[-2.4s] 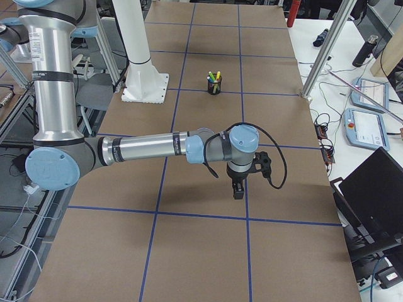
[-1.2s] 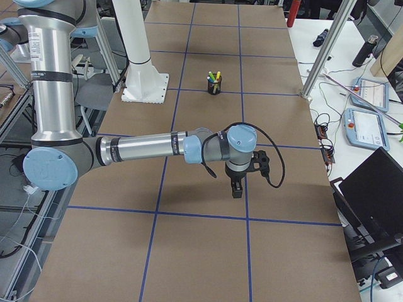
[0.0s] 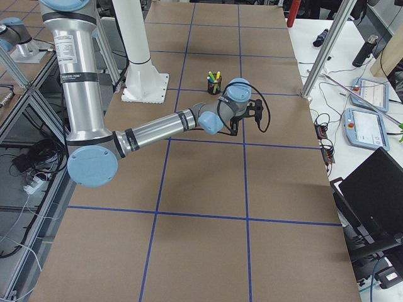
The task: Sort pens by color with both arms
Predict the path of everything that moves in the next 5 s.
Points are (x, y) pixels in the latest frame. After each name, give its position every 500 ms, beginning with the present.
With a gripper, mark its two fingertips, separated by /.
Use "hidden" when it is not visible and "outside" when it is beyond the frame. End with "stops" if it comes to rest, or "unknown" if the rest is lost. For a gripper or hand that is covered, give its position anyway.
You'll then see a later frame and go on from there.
blue pen: (212, 84) hidden hidden hidden hidden (212, 84) (212, 84) (213, 83) (215, 80) (216, 78) (228, 81)
robot's right gripper: (233, 119)/(233, 138) (231, 84)/(228, 100) (216, 72)/(212, 86) (207, 69)/(204, 82) (209, 70)/(206, 82) (210, 73)/(208, 84) (210, 72)/(208, 82) (210, 73)/(208, 80) (210, 75)/(209, 78) (213, 72)/(212, 74) (220, 63)/(219, 66)

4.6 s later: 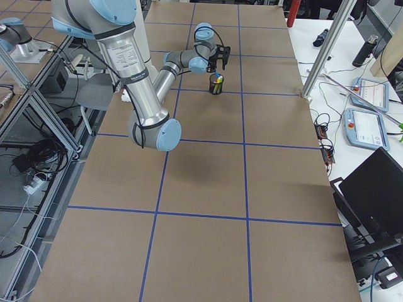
blue pen: (217, 77) (231, 82) (245, 87) (256, 92) (258, 95) (260, 99) (260, 103) (258, 106) stops
robot's left gripper: outside/(224, 2) outside/(224, 2) outside/(224, 2) outside/(226, 2) outside/(225, 1) outside/(226, 0) outside/(227, 0) outside/(227, 0) outside/(232, 4) (234, 19)/(237, 22) (221, 43)/(227, 49)
robot's right gripper: (214, 70)/(213, 72) (222, 62)/(221, 65) (236, 73)/(235, 76) (254, 84)/(253, 87) (262, 91)/(262, 93) (259, 95)/(258, 97) (254, 98)/(254, 100) (252, 98)/(252, 102) (249, 89)/(250, 100) (247, 94)/(248, 107) (250, 111)/(250, 126)

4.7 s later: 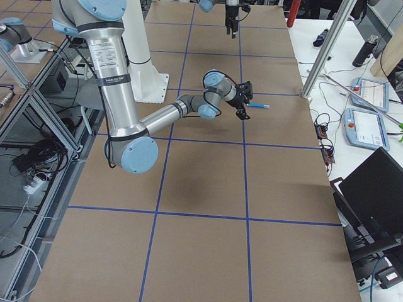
white marker with red cap: hidden (219, 84) (219, 84) (219, 84) (219, 84) (219, 84) (218, 83) (218, 82) (222, 76) (227, 68) (233, 59)
robot's left gripper: (230, 32)/(234, 36) (215, 51)/(222, 57) (214, 64)/(222, 72) (214, 71)/(221, 80) (211, 70)/(216, 79) (210, 71)/(215, 79) (211, 73)/(214, 79) (212, 75)/(213, 77) (212, 73)/(213, 75) (210, 62)/(211, 64) (221, 51)/(222, 52)
robot's right gripper: (248, 103)/(249, 117) (252, 121)/(252, 137) (251, 131)/(252, 148) (251, 134)/(251, 150) (251, 134)/(252, 151) (251, 134)/(252, 150) (251, 133)/(252, 149) (252, 132)/(252, 148) (252, 130)/(253, 147) stops

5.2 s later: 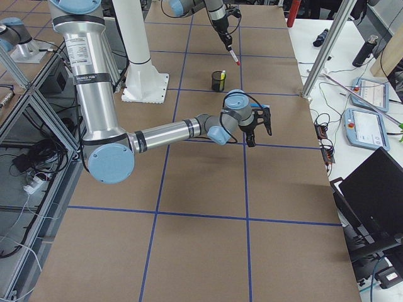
white marker with red cap: (234, 57) (254, 69) (267, 80) (267, 87) (265, 95) (261, 103) stops
robot's left gripper: (227, 49)/(228, 50) (252, 66)/(253, 67) (263, 78)/(264, 79) (262, 84)/(263, 85) (259, 87)/(260, 88) (257, 85)/(259, 90) (255, 78)/(258, 85) (253, 53)/(254, 59) (247, 28)/(247, 32) (243, 17)/(242, 22) (242, 14)/(240, 20)
robot's right gripper: (253, 128)/(254, 145) (254, 127)/(254, 144) (254, 126)/(255, 143) (254, 126)/(255, 142) (254, 126)/(255, 143) (254, 126)/(255, 142) (258, 115)/(257, 131) (259, 92)/(255, 107) (249, 72)/(245, 85) (235, 61)/(235, 72) (230, 62)/(236, 70)

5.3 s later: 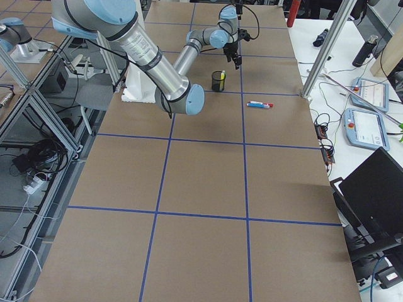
green highlighter: (222, 80) (222, 80) (222, 80) (223, 78) (225, 73) (229, 64) (239, 63) (253, 71) (266, 78) (266, 87) (263, 95)
robot's right gripper: (230, 62)/(237, 69) (223, 66)/(231, 72) (221, 69)/(227, 73) (222, 71)/(225, 73) (225, 69)/(227, 71) (228, 56)/(230, 57) (241, 50)/(243, 51) (257, 57)/(258, 59) (265, 70)/(266, 71) (264, 81)/(264, 82) (261, 81)/(263, 84)

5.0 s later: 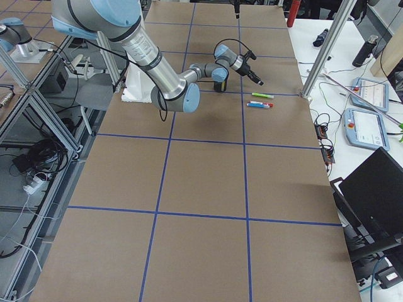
robot's left gripper: (239, 13)/(238, 18) (241, 14)/(243, 20) (238, 31)/(241, 37) (228, 51)/(232, 58) (220, 62)/(223, 71) (222, 68)/(224, 78) (223, 71)/(225, 79) (223, 74)/(224, 79) stops
robot's right gripper: (260, 81)/(263, 84) (256, 76)/(261, 84) (257, 94)/(263, 105) (258, 121)/(261, 136) (254, 130)/(257, 145) (253, 133)/(256, 148) stops

